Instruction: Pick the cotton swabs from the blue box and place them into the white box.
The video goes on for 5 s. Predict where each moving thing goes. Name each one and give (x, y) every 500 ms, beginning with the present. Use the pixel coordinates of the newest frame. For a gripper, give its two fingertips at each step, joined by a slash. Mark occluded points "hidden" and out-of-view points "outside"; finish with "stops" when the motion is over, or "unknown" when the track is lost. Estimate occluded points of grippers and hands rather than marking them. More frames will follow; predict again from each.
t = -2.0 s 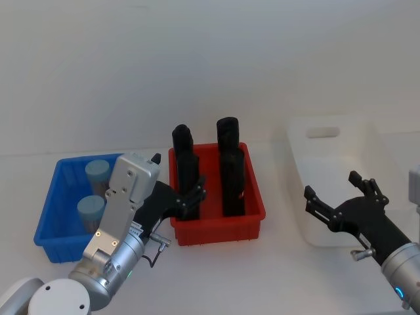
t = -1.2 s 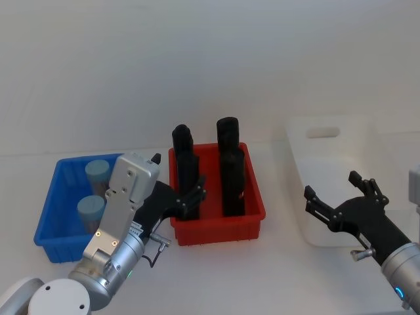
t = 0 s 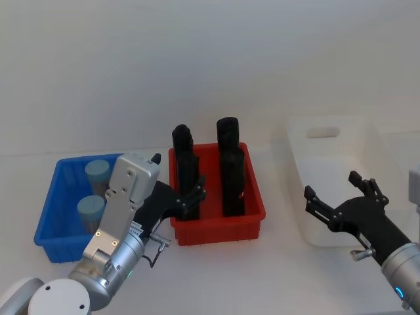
cotton swab jar with blue lid: (93, 217) (93, 217) (93, 217) hidden (93, 217) (93, 217) (93, 217) (93, 217) (92, 216) (90, 214) (93, 205)
robot's left gripper: (157, 159)/(200, 179) (157, 159)/(199, 179) (147, 157)/(188, 176) (122, 164)/(162, 178) (98, 172)/(136, 182) (77, 183)/(115, 190) (69, 191)/(107, 196) (68, 195)/(105, 200) (68, 199)/(105, 203) (74, 203)/(99, 205) (76, 188)/(101, 192)

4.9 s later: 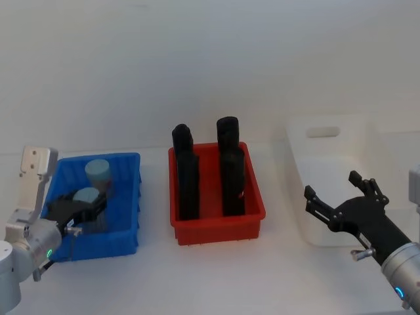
cotton swab jar with blue lid: (91, 211) (100, 184) (116, 167) (135, 164) (144, 163) (148, 163) stops
robot's left gripper: (76, 195)/(100, 198) (84, 163)/(109, 169) (103, 145)/(128, 154) (126, 140)/(150, 151) (134, 140)/(157, 151) stops
robot's right gripper: (307, 190)/(350, 175) (307, 190)/(350, 175) (307, 190)/(350, 175) (307, 190)/(350, 175) (307, 190)/(350, 175) (286, 195)/(326, 176) (241, 200)/(277, 175) (217, 203)/(253, 176) (217, 199)/(253, 174) (212, 199)/(248, 173) (194, 205)/(229, 177)

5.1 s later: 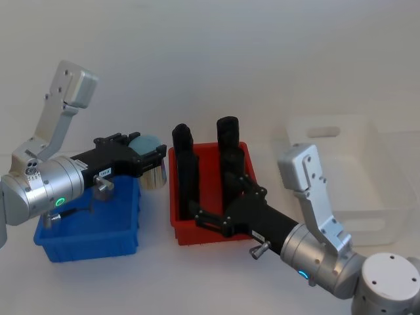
cotton swab jar with blue lid: (148, 163) (148, 163) (148, 163) (148, 163) (148, 163) (148, 163) (148, 163) (148, 163) (147, 164) (149, 164) (165, 159)
robot's right gripper: (190, 205)/(225, 177) (177, 201)/(211, 172) (163, 194)/(197, 167) (150, 196)/(183, 168) (144, 194)/(177, 167) (140, 186)/(173, 160) (136, 184)/(168, 159) (135, 179)/(156, 163) (132, 180)/(153, 164) (134, 181)/(155, 165) (148, 175)/(170, 161)

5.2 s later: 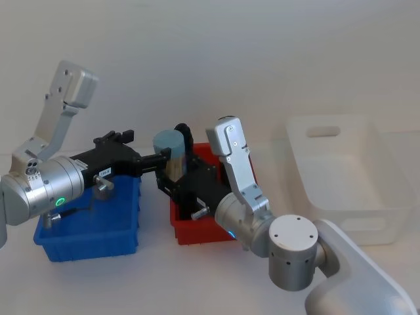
cotton swab jar with blue lid: (171, 157) (191, 153) (241, 148) (291, 144) (329, 141) (343, 146) (340, 171) (334, 199) stops
robot's right gripper: (157, 171)/(180, 158) (177, 165)/(202, 153) (213, 160)/(239, 148) (272, 157)/(299, 147) (314, 151)/(341, 143) (328, 155)/(354, 149) (324, 168)/(353, 162) (318, 171)/(354, 164) (320, 160)/(357, 152) (326, 146)/(365, 139) (325, 149)/(365, 142)

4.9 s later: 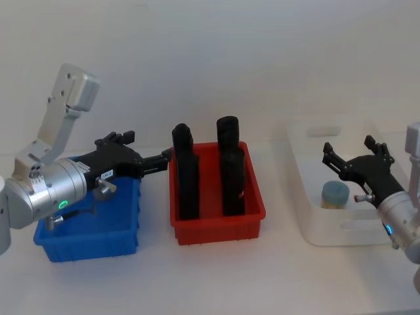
robot's left gripper: (132, 138)/(167, 156) (141, 146)/(178, 166) (151, 154)/(192, 174) (157, 159)/(200, 179) stops
robot's right gripper: (326, 146)/(365, 139) (321, 161)/(361, 151) (314, 177)/(355, 164) (308, 190)/(350, 175) (307, 190)/(350, 175) (307, 190)/(350, 175) (303, 188)/(344, 172) (282, 186)/(319, 167) (259, 181)/(293, 161) (242, 179)/(274, 158) (233, 178)/(263, 157)

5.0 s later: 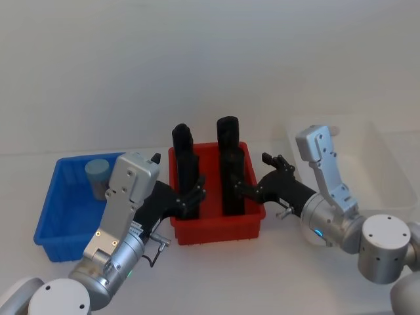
black roll of bags: (233, 184) (233, 184) (233, 184) (234, 172) (235, 160) (243, 146) (281, 125) (312, 118) (319, 136) (326, 152) (333, 156)
robot's right gripper: (232, 178)/(262, 157) (224, 177)/(253, 156) (216, 174)/(244, 153) (214, 169)/(229, 157) (214, 158)/(228, 148) (228, 127)/(244, 117) (266, 101)/(285, 92) (301, 99)/(321, 90) (308, 117)/(328, 109) (312, 135)/(334, 127) (309, 143)/(347, 129)

